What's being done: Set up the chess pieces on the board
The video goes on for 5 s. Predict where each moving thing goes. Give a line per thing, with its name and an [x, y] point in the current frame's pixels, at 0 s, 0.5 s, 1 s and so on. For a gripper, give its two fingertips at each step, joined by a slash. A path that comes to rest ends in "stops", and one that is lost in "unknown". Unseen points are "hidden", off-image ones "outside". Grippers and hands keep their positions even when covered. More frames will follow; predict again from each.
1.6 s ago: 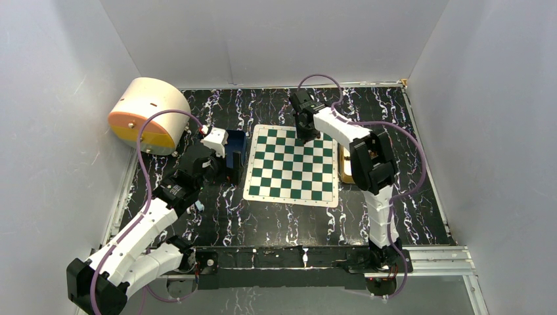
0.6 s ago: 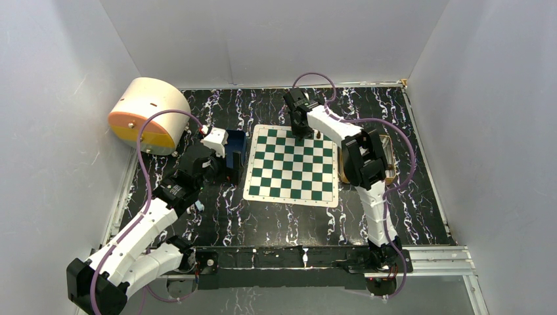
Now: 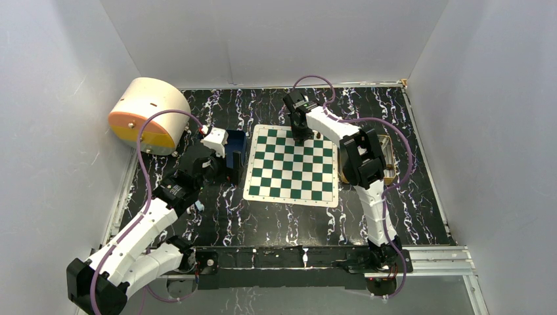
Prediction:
robot's right gripper: [300, 140]/[303, 140] [299, 141]/[302, 140] [299, 140]/[301, 139] [298, 142]/[303, 142] [299, 140]/[307, 139] [331, 129]/[338, 129] [362, 144]/[368, 145] [361, 150]/[367, 152] [362, 156]/[366, 157] [363, 156]/[366, 157] [363, 150]/[365, 151]

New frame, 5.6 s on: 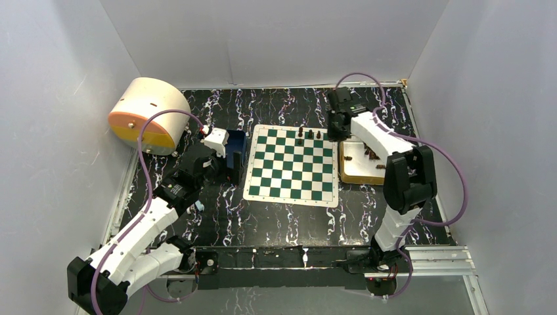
dark brown pawn: [335, 141] [314, 143] [312, 142] stops
robot's right gripper: [332, 140]/[334, 140] [313, 144]/[316, 143] [310, 140]/[313, 139] [308, 141]/[311, 141] [307, 143]/[310, 142] [308, 143]/[311, 143] [308, 143]/[312, 143] [308, 143]/[312, 143] [308, 135]/[314, 135] [344, 132]/[350, 133] [370, 140]/[376, 142]

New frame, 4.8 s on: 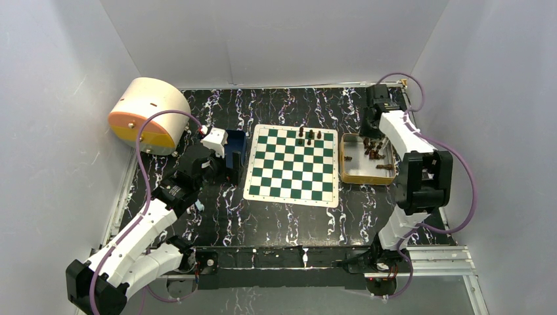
dark brown pawn: [367, 151] [367, 151] [367, 151] [367, 151] [367, 151] [358, 145] [349, 140] [340, 134] [323, 145] [320, 144] [319, 143]
robot's right gripper: [364, 138]/[370, 139] [367, 143]/[373, 144] [367, 146]/[372, 148] [366, 148]/[371, 149] [367, 150]/[369, 150] [365, 150]/[368, 150] [363, 142]/[365, 142] [340, 133]/[342, 133] [322, 144]/[324, 144] [319, 142]/[322, 142] [318, 139]/[321, 139]

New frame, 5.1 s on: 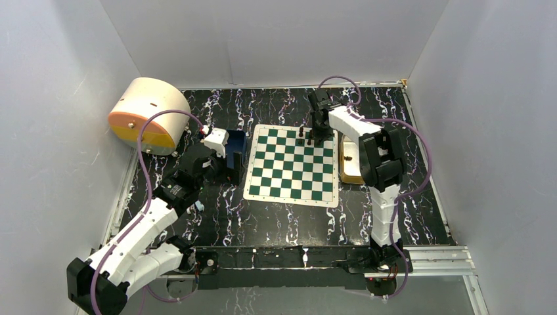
robot's right gripper: [318, 140]/[321, 140] [318, 141]/[322, 141] [317, 142]/[323, 142] [320, 134]/[327, 134] [348, 136]/[354, 137] [358, 146]/[364, 148] [366, 146]/[372, 147] [379, 147]/[385, 149] [376, 152]/[381, 154] stops

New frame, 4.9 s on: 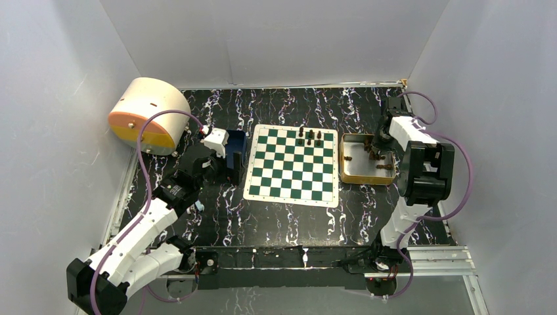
dark brown pawn: [380, 156] [376, 151] [359, 141] [337, 136] [329, 142] stops
robot's right gripper: [378, 153]/[380, 154] [377, 150]/[379, 150] [360, 140]/[362, 140] [334, 135]/[336, 135] [328, 141]/[330, 142] [329, 142]/[331, 142] [329, 141]/[331, 141] [328, 141]/[331, 141] [327, 140]/[332, 141] [330, 129]/[337, 129] [361, 140]/[367, 141]

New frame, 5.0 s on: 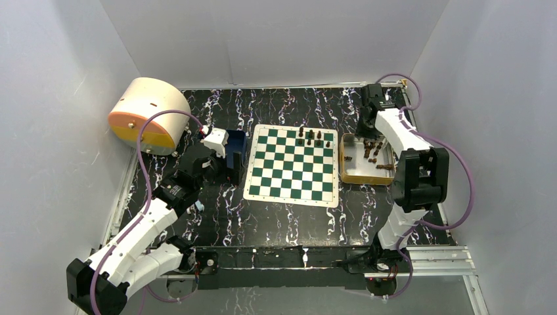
tall dark brown chess piece: [366, 151] [366, 151] [366, 151] [366, 152] [367, 151] [357, 146] [319, 148] [295, 154] [289, 157] stops
robot's left gripper: [220, 161]/[245, 168] [220, 161]/[245, 168] [220, 161]/[245, 168] [221, 162]/[245, 168] [221, 162]/[245, 168] [224, 165]/[247, 170] [242, 151]/[259, 151] [265, 147]/[275, 145] [275, 150]/[284, 146] [283, 153]/[289, 150] [288, 155]/[290, 154]
robot's right gripper: [360, 139]/[366, 140] [367, 148]/[374, 150] [366, 151]/[373, 153] [365, 155]/[370, 156] [367, 152]/[371, 153] [362, 142]/[366, 143] [316, 150]/[319, 149] [293, 156]/[296, 154] [288, 162]/[290, 159] stops

